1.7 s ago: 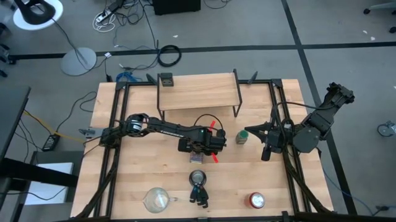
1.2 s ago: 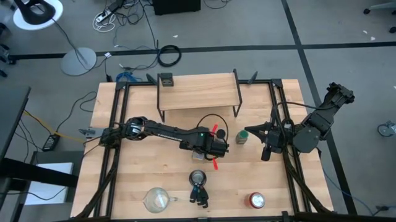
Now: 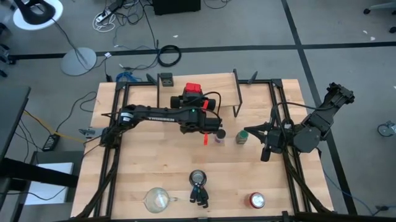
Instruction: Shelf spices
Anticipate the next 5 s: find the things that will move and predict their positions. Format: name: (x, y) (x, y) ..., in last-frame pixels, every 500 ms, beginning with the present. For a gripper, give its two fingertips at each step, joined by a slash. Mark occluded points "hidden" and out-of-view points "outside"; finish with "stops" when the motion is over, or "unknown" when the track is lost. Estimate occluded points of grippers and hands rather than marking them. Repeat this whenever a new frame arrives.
red-lidded spice container: (193, 94) (194, 96) (197, 104) (198, 116) (232, 120) (218, 100) (215, 80) (210, 65) (197, 70) (184, 76) (183, 77)
robot's left gripper: (187, 87)/(199, 88) (185, 86)/(198, 86) (191, 96)/(205, 99) (193, 107)/(207, 113) (228, 111)/(240, 123) (214, 88)/(226, 104) (212, 63)/(222, 80) (215, 54)/(226, 67) (180, 61)/(191, 66) (177, 70)/(189, 72) (180, 72)/(192, 72)

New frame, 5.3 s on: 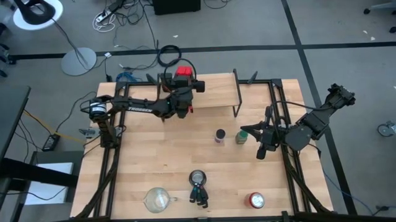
robot's left gripper: (179, 71)/(191, 71) (177, 73)/(189, 73) (177, 75)/(189, 74) (176, 74)/(192, 73) (184, 67)/(200, 69) (198, 71)/(198, 71) (198, 72)/(198, 72) (195, 74)/(195, 74) (194, 74)/(194, 74) (191, 75)/(191, 75) (195, 71)/(195, 71)

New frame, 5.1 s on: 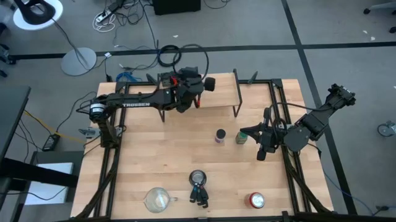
robot's left gripper: (197, 68)/(197, 68) (191, 69)/(191, 69) (151, 107)/(151, 107) (158, 130)/(158, 130) (164, 143)/(164, 143) stops
robot's right gripper: (241, 130)/(241, 130) (242, 128)/(242, 128) (235, 114)/(235, 114) (202, 97)/(202, 97) (192, 89)/(192, 89) (194, 86)/(194, 86) (197, 82)/(197, 82) (196, 83)/(196, 83) (195, 87)/(195, 87) (195, 86)/(195, 86) (195, 83)/(195, 83)

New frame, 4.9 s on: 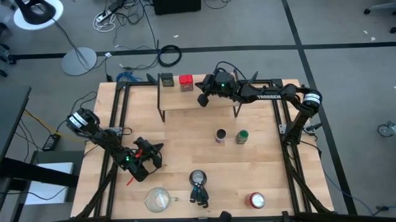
robot's right gripper: (195, 84)/(195, 84) (195, 84)/(195, 84) (192, 72)/(192, 72) (236, 70)/(236, 70) (236, 92)/(236, 92) (211, 99)/(211, 99) (189, 92)/(189, 92) (185, 92)/(185, 92) (186, 88)/(186, 88) stops

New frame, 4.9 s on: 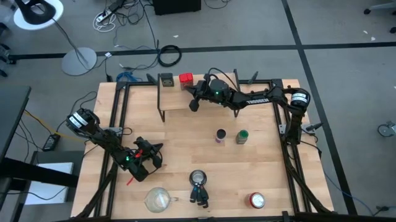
robot's right gripper: (185, 87)/(185, 87) (187, 84)/(187, 84) (187, 84)/(187, 84) (198, 77)/(198, 77) (192, 82)/(192, 82) (189, 88)/(189, 88) (185, 89)/(185, 89) (187, 84)/(187, 84) (185, 85)/(185, 85) (186, 83)/(186, 83) (182, 87)/(182, 87)

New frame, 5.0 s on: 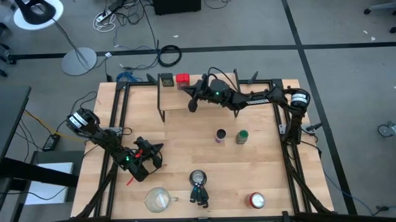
robot's left gripper: (163, 145)/(163, 145) (163, 145)/(164, 145) (163, 145)/(164, 145) (163, 145)/(163, 145) (163, 144)/(163, 145) (163, 144)/(163, 145) (163, 145)/(164, 145) (177, 148)/(177, 148) (177, 102)/(177, 102) (183, 90)/(183, 90) (181, 85)/(181, 85)
robot's right gripper: (182, 87)/(182, 87) (182, 87)/(182, 87) (185, 82)/(185, 82) (182, 87)/(182, 87) (183, 85)/(183, 85) (183, 85)/(184, 85) (175, 94)/(175, 94) (198, 106)/(198, 106) (203, 112)/(203, 112) (204, 107)/(204, 107) (204, 104)/(204, 104)

